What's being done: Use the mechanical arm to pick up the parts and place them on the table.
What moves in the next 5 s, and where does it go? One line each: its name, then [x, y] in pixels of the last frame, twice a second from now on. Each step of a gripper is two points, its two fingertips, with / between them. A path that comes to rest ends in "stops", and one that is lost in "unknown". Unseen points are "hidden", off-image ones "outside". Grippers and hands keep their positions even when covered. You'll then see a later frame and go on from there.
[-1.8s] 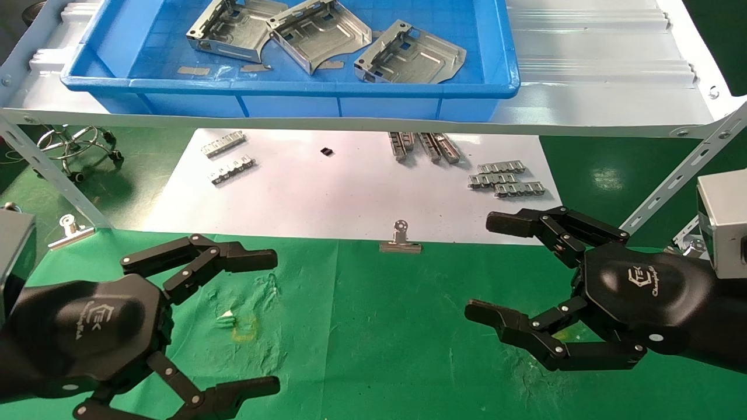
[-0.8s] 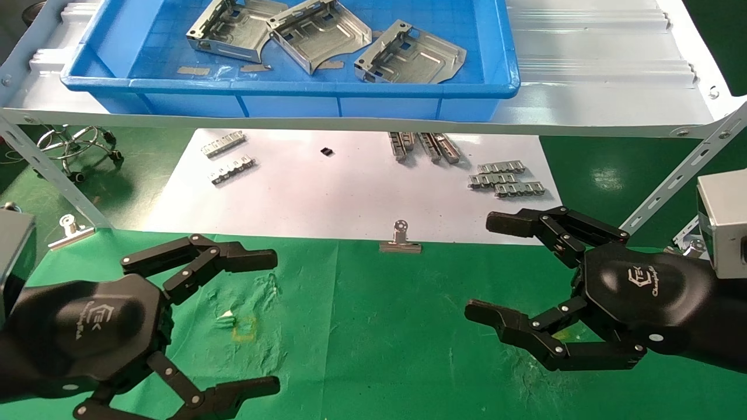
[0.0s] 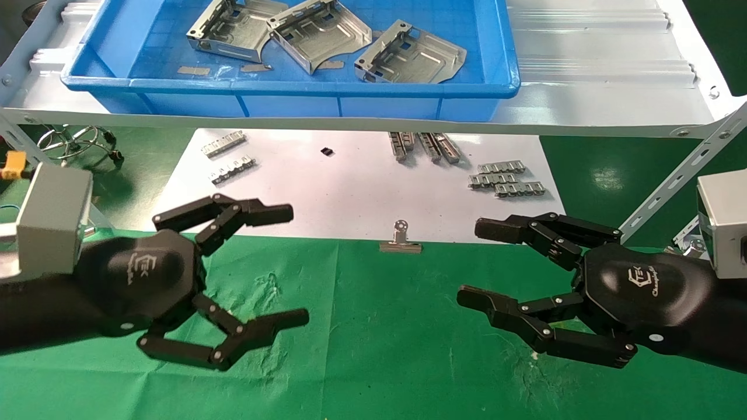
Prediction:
stamped metal bracket: [411, 55] [411, 55] [411, 55] [411, 55] [411, 55] [411, 55] [411, 56] [409, 56] [402, 49] [395, 30] [383, 10]
robot's left gripper: [288, 306]/[279, 222] [338, 165]/[315, 102] [374, 75]/[343, 28] [387, 32]/outside [399, 50]/[363, 17] [399, 67]/[363, 35] [396, 65]/[364, 38] [386, 56]/[368, 41] [375, 43]/[368, 37] [370, 14]/[365, 9] outside
robot's right gripper: [434, 295]/[449, 227] [428, 274]/[437, 240] [429, 260]/[431, 252] stops

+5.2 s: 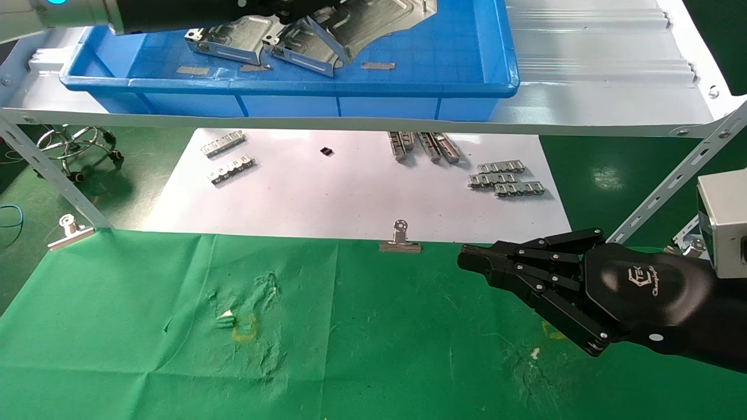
stamped metal bracket: [368, 10] [334, 86] [265, 196] [237, 304] [224, 361] [233, 336] [238, 331] stops
robot's left gripper: outside [316, 64]/[314, 53] [257, 172]/[257, 160] [229, 310]/[232, 300] [235, 330]/[237, 322] [239, 315]/[241, 307] [241, 311]/[243, 304] [242, 309]/[245, 292] [261, 331]/[265, 288] [278, 346]/[279, 281] [278, 354]/[278, 276]
robot's right gripper: [429, 258]/[430, 254] [429, 258]/[430, 254] [429, 258]/[430, 254] [429, 258]/[430, 254] [429, 258]/[430, 254] [429, 258]/[430, 254] [429, 258]/[430, 254] [429, 258]/[430, 254] [429, 258]/[430, 254] [429, 263]/[432, 250] [429, 280]/[439, 236]

